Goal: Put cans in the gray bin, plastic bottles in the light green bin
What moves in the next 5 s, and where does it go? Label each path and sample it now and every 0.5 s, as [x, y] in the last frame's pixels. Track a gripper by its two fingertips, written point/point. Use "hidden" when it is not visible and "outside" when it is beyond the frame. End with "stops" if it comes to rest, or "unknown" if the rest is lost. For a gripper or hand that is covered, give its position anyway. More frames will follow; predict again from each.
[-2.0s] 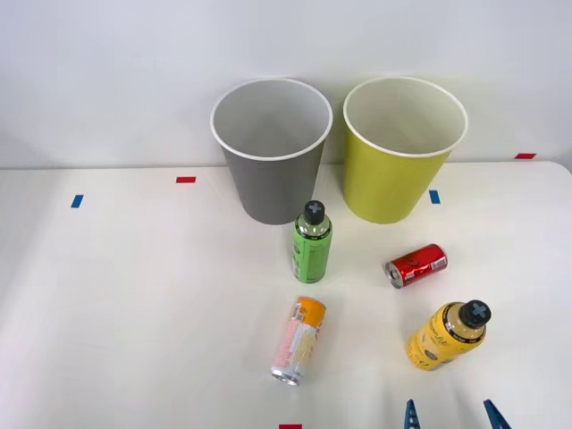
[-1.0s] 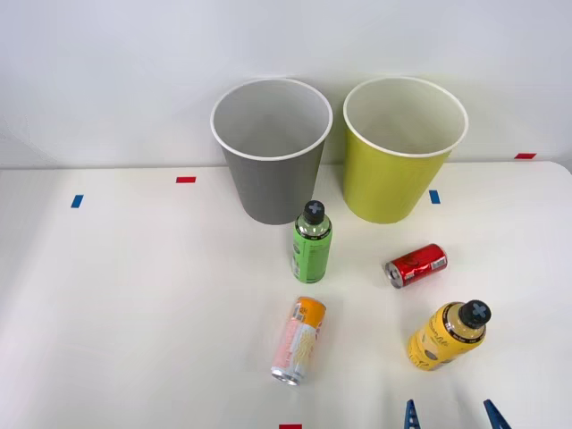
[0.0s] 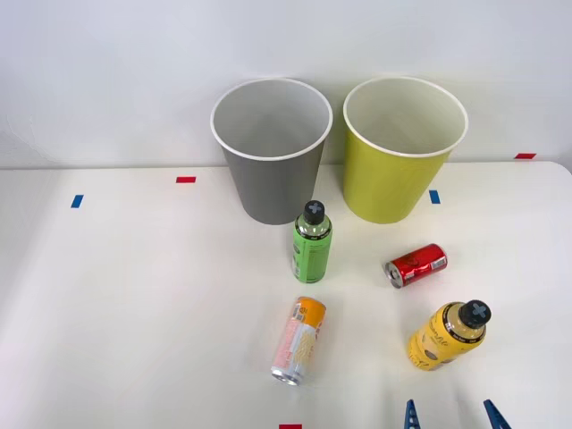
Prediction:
robot's right gripper: [414, 405]/[485, 405] [414, 405]/[485, 405] [414, 405]/[485, 405] [414, 405]/[485, 405] [404, 406]/[473, 401] [411, 378]/[481, 375] [429, 364]/[501, 363] [422, 341]/[491, 340] [416, 333]/[483, 331] [411, 317]/[476, 316] [415, 307]/[481, 307]

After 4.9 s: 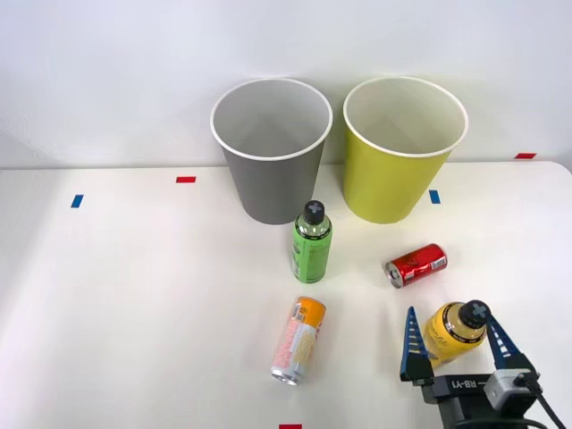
yellow plastic bottle with black cap: [449, 336] [449, 336] [453, 335] [456, 336] [459, 338] [451, 271] [457, 157] [465, 79] [459, 57] [445, 50] [434, 46]
robot's right gripper: [414, 311]/[480, 310] [421, 305]/[487, 305] [422, 304]/[482, 303] [442, 305]/[459, 304] [445, 307]/[462, 308] [427, 246]/[444, 246] [431, 120]/[450, 120] [444, 43]/[462, 45] [455, 12]/[472, 13] [428, 22]/[444, 22] [422, 22]/[442, 22]

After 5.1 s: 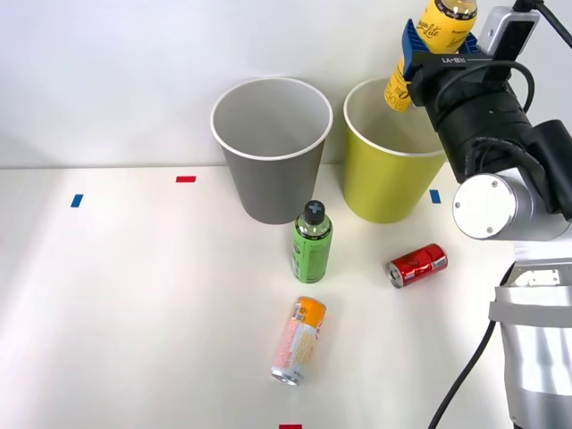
yellow plastic bottle with black cap: [432, 45] [380, 145] [375, 151] [379, 164] [393, 173] [408, 161] [404, 163] stops
robot's right gripper: [414, 22]/[449, 23] [396, 21]/[460, 24] [398, 30]/[463, 32] [439, 73]/[511, 79] [453, 163]/[526, 174] [444, 250]/[519, 256] [443, 293]/[521, 293] [447, 303]/[525, 302] [450, 331]/[529, 337] [440, 373]/[509, 386] [439, 398]/[518, 409]

